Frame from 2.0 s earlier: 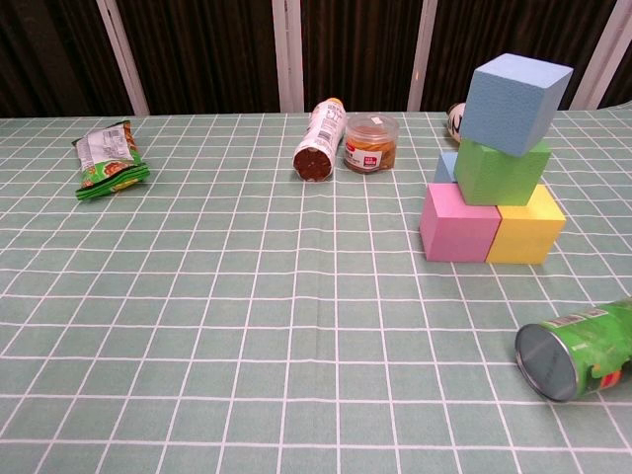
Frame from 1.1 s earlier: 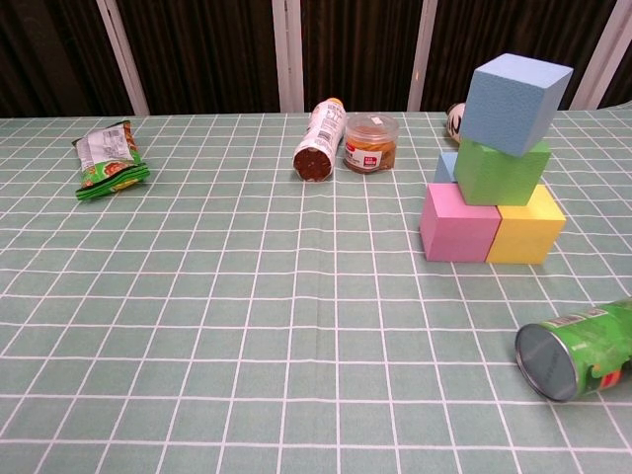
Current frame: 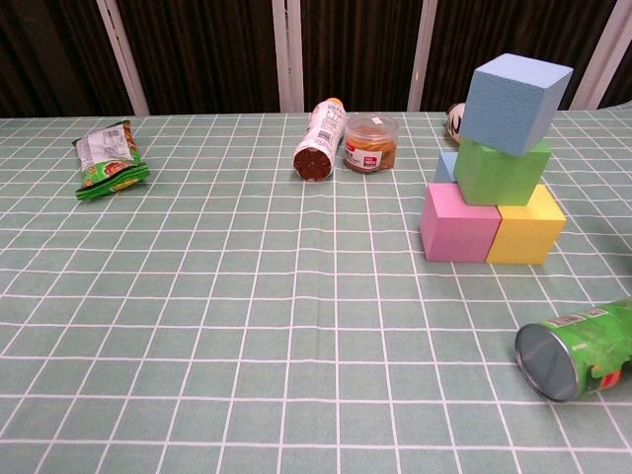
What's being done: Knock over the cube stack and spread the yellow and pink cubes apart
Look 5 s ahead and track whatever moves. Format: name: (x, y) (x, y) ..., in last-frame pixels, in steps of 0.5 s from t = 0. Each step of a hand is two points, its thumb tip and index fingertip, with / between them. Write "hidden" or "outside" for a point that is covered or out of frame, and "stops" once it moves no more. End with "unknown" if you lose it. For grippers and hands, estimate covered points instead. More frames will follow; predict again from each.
yellow cube: (519, 221) (519, 221) (519, 221) (518, 219) (515, 214) (511, 211) (514, 215) (514, 214) (511, 215) (508, 194) (466, 152)
pink cube: (457, 221) (457, 221) (457, 221) (457, 221) (455, 222) (449, 223) (449, 223) (449, 223) (449, 224) (443, 222) (439, 220)
green cube: (499, 166) (499, 166) (499, 166) (498, 164) (492, 160) (476, 157) (428, 156) (401, 165) stops
blue cube: (513, 103) (513, 103) (513, 103) (512, 101) (502, 98) (468, 102) (354, 148) (305, 183) stops
five-fingered robot hand: outside (579, 234)/(572, 147) (546, 238)/(544, 157) (527, 235)/(526, 169) (518, 220)/(520, 160) (509, 203)/(512, 143) (521, 215)/(516, 158) (529, 226)/(523, 171) (521, 227)/(514, 175) (520, 202)/(516, 151) (481, 160)/(479, 104)

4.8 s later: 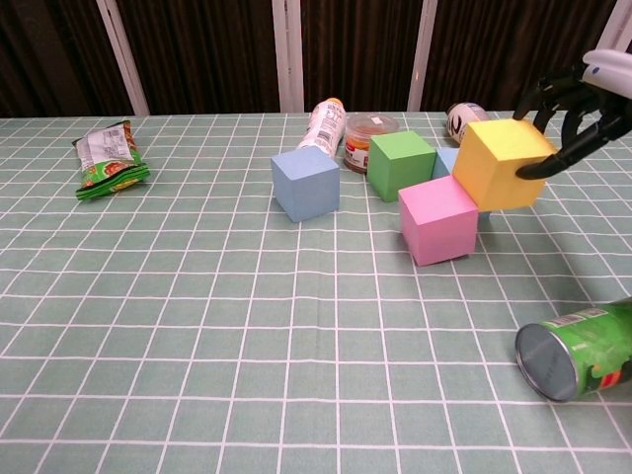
yellow cube: (504, 164) (411, 134) (338, 196) (343, 265) (346, 287) (343, 287) (343, 287) (343, 287) (343, 287) (334, 295) (322, 312)
pink cube: (437, 219) (442, 221) (443, 222) (443, 222) (443, 222) (443, 222) (443, 222) (444, 224) (445, 225) (407, 218) (382, 216)
five-fingered robot hand: (517, 173)/(515, 119) (427, 142)/(425, 81) (357, 206)/(352, 139) (352, 259)/(337, 173) (375, 244)/(357, 139) (427, 234)/(400, 132) (450, 245)/(414, 161) (445, 246)/(414, 185) (442, 243)/(418, 189) (403, 237)/(381, 177) (377, 236)/(356, 171)

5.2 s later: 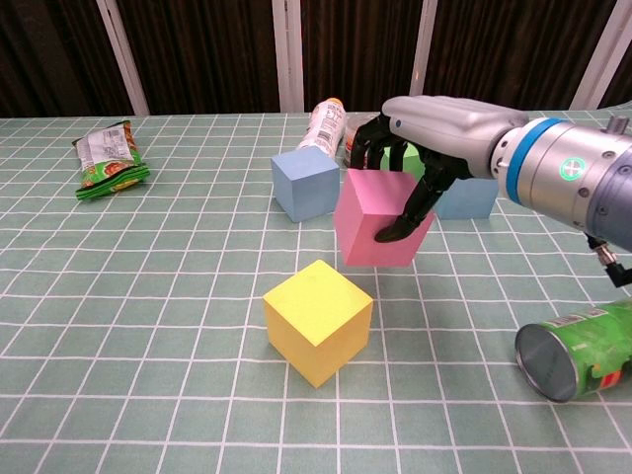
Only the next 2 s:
pink cube: (382, 217) (405, 233) (410, 242) stops
five-fingered robot hand: (376, 238)/(355, 172) (411, 242)/(373, 170) (439, 230)/(388, 143) (556, 164)/(532, 60) outside

